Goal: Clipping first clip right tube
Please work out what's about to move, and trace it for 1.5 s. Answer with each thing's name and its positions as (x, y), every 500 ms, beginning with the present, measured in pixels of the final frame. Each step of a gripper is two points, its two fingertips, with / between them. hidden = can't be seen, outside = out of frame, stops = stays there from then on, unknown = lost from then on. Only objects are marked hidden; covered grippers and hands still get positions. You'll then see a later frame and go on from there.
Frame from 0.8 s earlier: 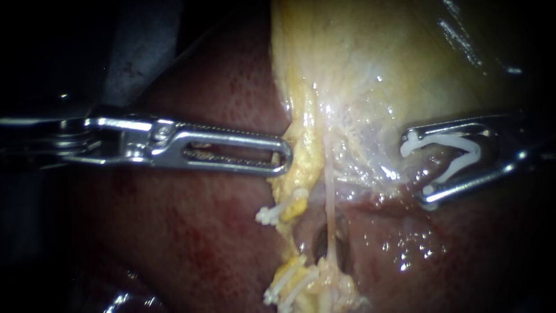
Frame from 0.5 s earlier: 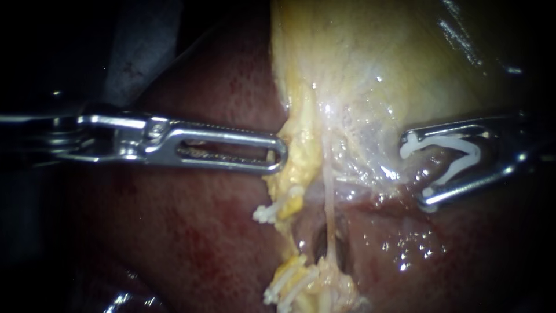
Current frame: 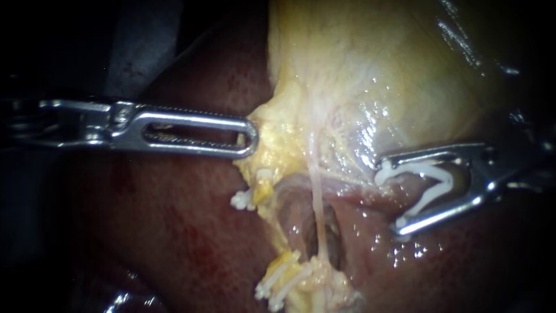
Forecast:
white surgical clip: (417, 188) (384, 216) (357, 232) (339, 230)
right gripper: (379, 163)/(395, 234) (350, 194)/(364, 258) (326, 212)/(337, 271) (310, 209)/(319, 267)

